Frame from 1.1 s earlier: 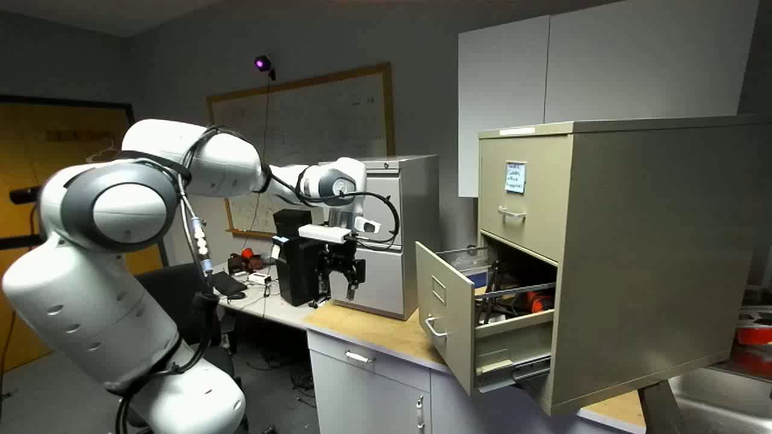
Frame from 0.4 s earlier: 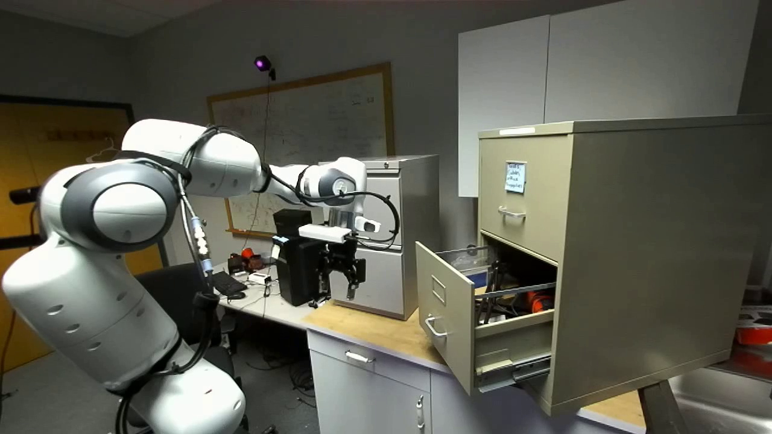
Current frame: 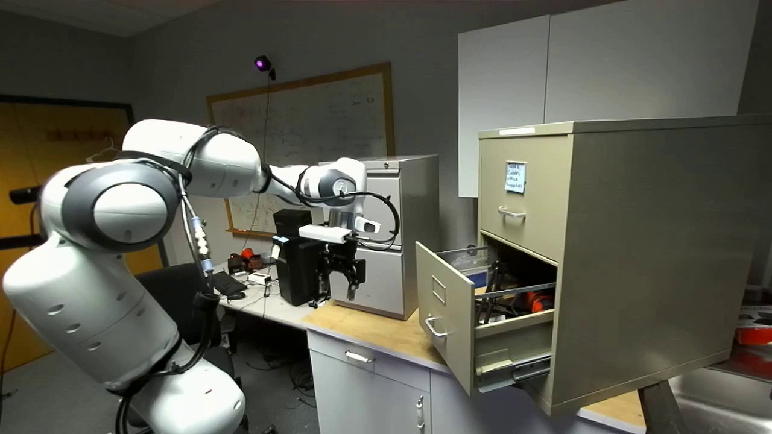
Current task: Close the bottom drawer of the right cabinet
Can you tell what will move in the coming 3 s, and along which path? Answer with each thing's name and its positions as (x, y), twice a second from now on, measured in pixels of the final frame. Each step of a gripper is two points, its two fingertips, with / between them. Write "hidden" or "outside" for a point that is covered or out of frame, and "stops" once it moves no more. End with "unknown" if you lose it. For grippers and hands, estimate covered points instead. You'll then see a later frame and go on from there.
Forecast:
beige metal file drawer: (482, 313) (482, 313) (482, 313) (483, 313) (491, 311) (510, 307) (521, 304)
gripper: (350, 298)/(325, 291) (361, 297)/(335, 293) (388, 294)/(370, 301) (405, 290)/(403, 292) (432, 279)/(432, 279) (469, 282)/(468, 282) (491, 276)/(491, 277)

